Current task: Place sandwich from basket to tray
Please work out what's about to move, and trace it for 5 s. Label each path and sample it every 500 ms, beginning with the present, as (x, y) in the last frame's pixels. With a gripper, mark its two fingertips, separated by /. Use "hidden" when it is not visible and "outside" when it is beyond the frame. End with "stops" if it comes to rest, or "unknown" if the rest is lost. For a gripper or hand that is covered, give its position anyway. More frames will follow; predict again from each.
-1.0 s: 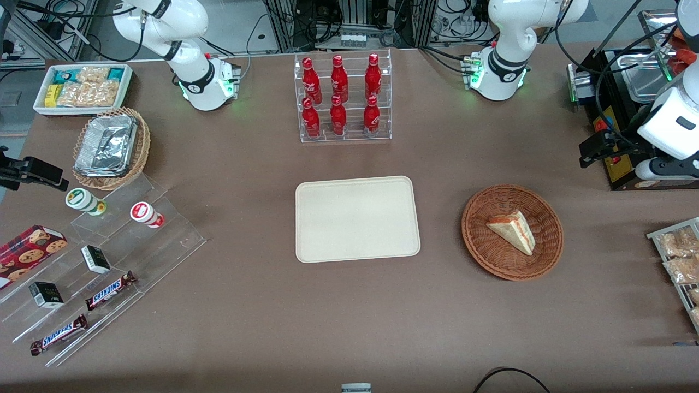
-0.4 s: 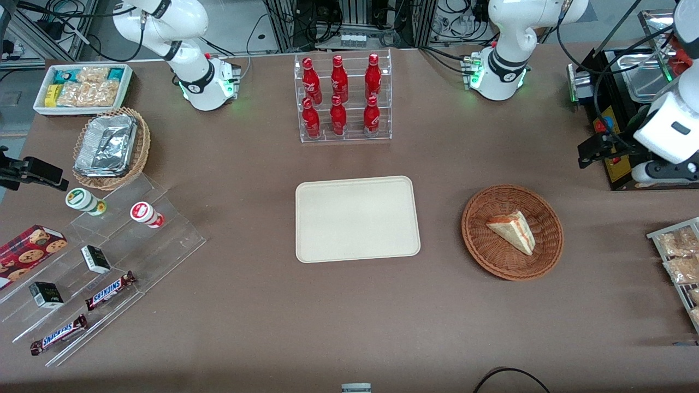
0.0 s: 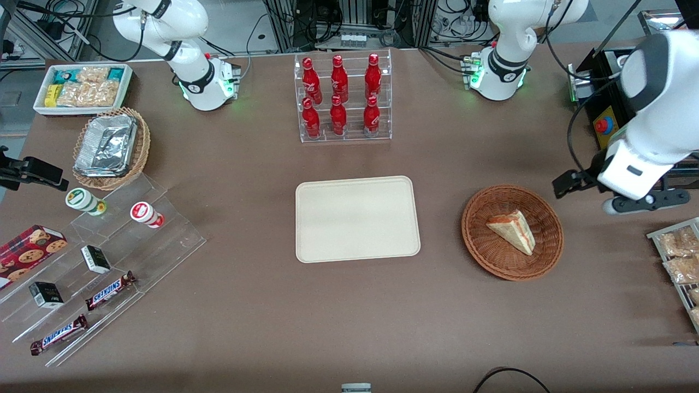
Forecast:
triangular sandwich: (514, 230) (514, 230) (514, 230) (514, 230) (515, 231) (512, 229) (487, 218) (401, 209) (359, 216) (354, 222) (354, 223)
gripper: (558, 195)/(597, 189) (526, 216)/(551, 199) (518, 221)/(537, 201) (509, 231)/(526, 211) (506, 230)/(516, 217) (519, 223)/(525, 217) (483, 204)/(489, 201) (393, 186)/(399, 185) (357, 196)/(362, 195) (353, 208)/(358, 208) (343, 211)/(362, 210)

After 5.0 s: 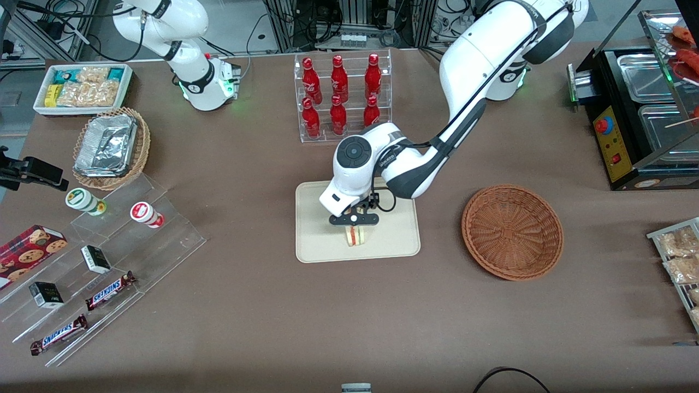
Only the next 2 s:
gripper: (342, 211)/(363, 210) (363, 206)/(398, 199) (430, 186)/(470, 177) (502, 166)/(547, 161) (543, 151)/(591, 148)

